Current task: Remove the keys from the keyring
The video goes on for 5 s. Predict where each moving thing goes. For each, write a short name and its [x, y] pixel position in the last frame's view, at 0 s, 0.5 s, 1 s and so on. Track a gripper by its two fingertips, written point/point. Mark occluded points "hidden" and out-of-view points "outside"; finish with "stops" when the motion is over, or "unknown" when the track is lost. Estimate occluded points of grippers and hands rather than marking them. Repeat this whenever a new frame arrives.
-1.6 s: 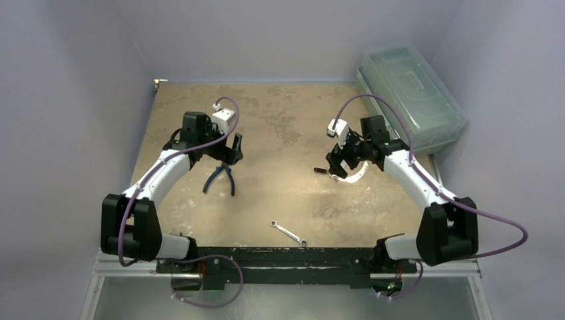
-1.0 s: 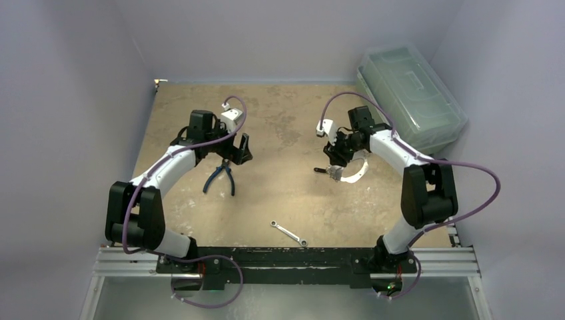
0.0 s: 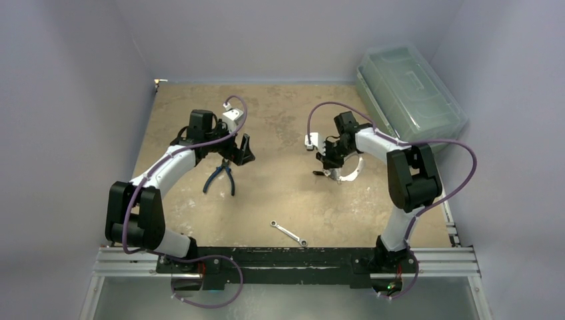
flat metal keyring plate with small rings: [347, 168] [331, 172] [315, 175] [310, 174] [306, 173] [300, 170] [293, 163] stops
small black key tag: [319, 173] [309, 178] [300, 183] [299, 181] [302, 178] [299, 175] [288, 171] [287, 167] [283, 155] [279, 149] [283, 148]
robot's left gripper: [238, 147]/[254, 157] [249, 148]/[262, 161] [282, 164]/[288, 180] [295, 173]/[298, 184] [299, 177]/[299, 177] [294, 171]/[294, 171] [289, 166]/[289, 166] [289, 166]/[289, 166] [287, 162]/[287, 162] [282, 156]/[282, 156] [284, 156]/[284, 156]
robot's right gripper: [323, 168]/[324, 167] [307, 165]/[307, 165] [303, 162]/[303, 162] [300, 161]/[300, 161] [299, 160]/[299, 160] [299, 158]/[301, 144] [306, 173]/[308, 155] [294, 177]/[298, 154] [292, 160]/[292, 160] stops

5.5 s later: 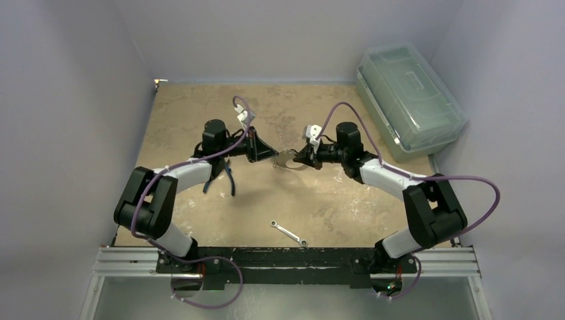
flat metal keyring plate with small rings: [290, 160] [290, 169] [294, 177] hidden [311, 148] [302, 142] [301, 142] [300, 143] stops
small black key tag: [276, 161] [274, 176] [278, 184] hidden hidden hidden [294, 164] [291, 168] [290, 170] [296, 171] [295, 170]
robot's left gripper: [278, 152]/[278, 152] [268, 146]/[272, 157] [244, 171]/[242, 193] [255, 180]/[251, 203] [268, 165]/[270, 188] [273, 164]/[279, 187] [282, 167]/[290, 191] [290, 161]/[298, 185] [298, 167]/[302, 180] [301, 165]/[304, 175] [301, 169]/[301, 169]
robot's right gripper: [293, 158]/[293, 158] [290, 170]/[290, 170] [292, 179]/[292, 179] [295, 163]/[295, 163] [304, 157]/[304, 157] [296, 150]/[296, 150] [298, 150]/[298, 150] [299, 154]/[299, 154] stops

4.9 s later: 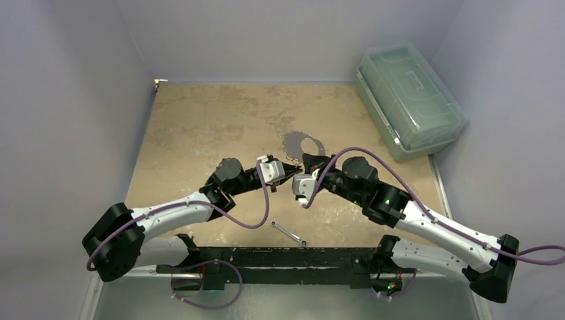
flat metal keyring plate with small rings: [304, 146] [305, 146] [310, 145] [310, 150] [301, 168] [298, 182] [292, 185] [283, 187] stops
small black key tag: [296, 170] [292, 167] [290, 159] [291, 160] [284, 155] [279, 165] [276, 171] [279, 172] stops
robot's left gripper: [302, 169]/[302, 169] [303, 169]/[303, 169] [298, 166]/[298, 166] [295, 162]/[295, 162] [286, 157]/[286, 157] [278, 166]/[278, 166] [276, 176]/[276, 176] [280, 177]/[280, 177] [281, 173]/[281, 173] [282, 169]/[282, 169] [282, 176]/[282, 176]
robot's right gripper: [302, 156]/[302, 156] [301, 158]/[301, 158] [309, 151]/[309, 151] [309, 153]/[309, 153] [299, 163]/[299, 163] [297, 175]/[297, 175] [292, 178]/[292, 176] [289, 180]/[289, 171] [292, 169]/[293, 153] [293, 168]/[295, 158] [293, 172]/[293, 162]

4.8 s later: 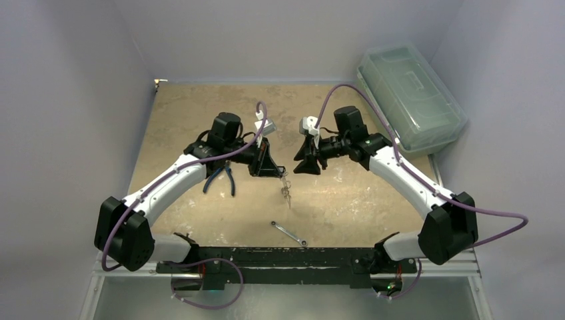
small black key tag: [281, 170] [280, 172] [280, 172] [280, 173] [280, 173] [284, 173] [285, 172] [285, 175] [283, 180] [280, 182] [276, 184]
robot's left gripper: [282, 174]/[282, 174] [282, 177]/[282, 177] [282, 178]/[282, 178] [283, 177]/[283, 177] [281, 177]/[281, 177] [285, 178]/[285, 178] [287, 178]/[287, 178] [286, 181]/[286, 181] [284, 185]/[284, 185] [281, 187]/[281, 187] [277, 189]/[277, 189]
robot's right gripper: [294, 171]/[294, 160] [290, 181]/[289, 172] [286, 182]/[285, 176] [284, 180]/[284, 180] [286, 183]/[286, 183] [287, 184]/[287, 184] [287, 184]/[287, 184] [287, 184]/[287, 184] [285, 188]/[285, 188] stops

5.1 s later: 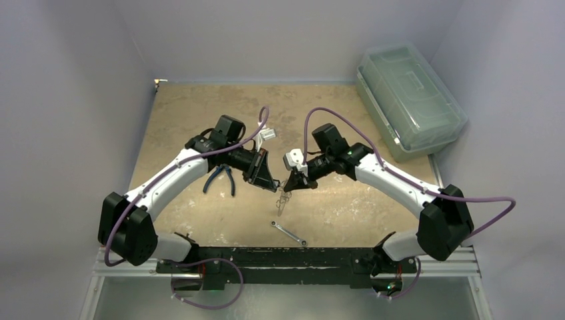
robot's right gripper: [284, 190]/[284, 190] [287, 186]/[287, 186] [286, 187]/[286, 186] [289, 190]/[285, 178] [285, 193]/[282, 184] [282, 188]/[281, 183] [281, 185]/[281, 185] [289, 191]/[289, 191] [287, 187]/[284, 178] [280, 188]/[277, 176] [275, 188]/[274, 180]

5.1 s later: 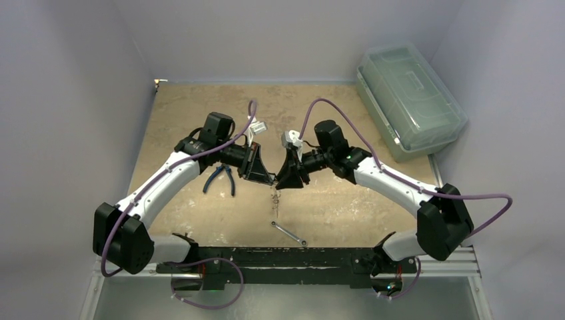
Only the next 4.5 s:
robot's right gripper: [275, 187]/[275, 182] [276, 184]/[276, 184] [278, 177]/[278, 177] stops

